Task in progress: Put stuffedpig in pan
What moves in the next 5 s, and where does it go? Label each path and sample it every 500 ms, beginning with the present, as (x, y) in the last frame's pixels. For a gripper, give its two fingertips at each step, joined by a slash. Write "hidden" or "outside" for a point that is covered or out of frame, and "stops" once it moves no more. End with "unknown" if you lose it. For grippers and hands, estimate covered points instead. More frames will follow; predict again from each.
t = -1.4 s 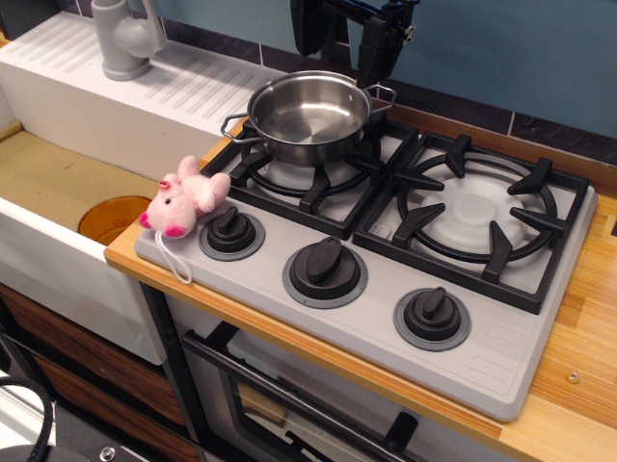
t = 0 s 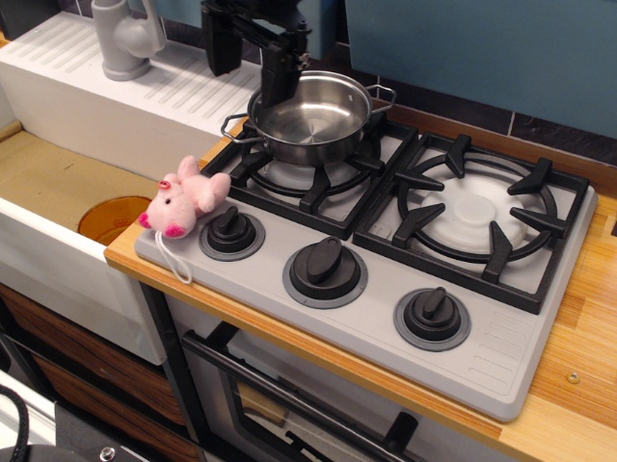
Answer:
pink stuffed pig: (183, 199) (183, 199) (181, 199) (170, 203) (157, 197) (197, 99) (268, 48) (306, 94) (327, 116) stops
black robot gripper: (222, 73)/(273, 104) (198, 123)/(247, 163) (174, 166)/(222, 202) (168, 184)/(204, 213) (160, 186)/(187, 210) (201, 94)/(226, 116) (272, 49)/(296, 69) (299, 53)/(337, 81) (305, 53)/(353, 87) (301, 58)/(351, 91) (324, 45)/(377, 67)

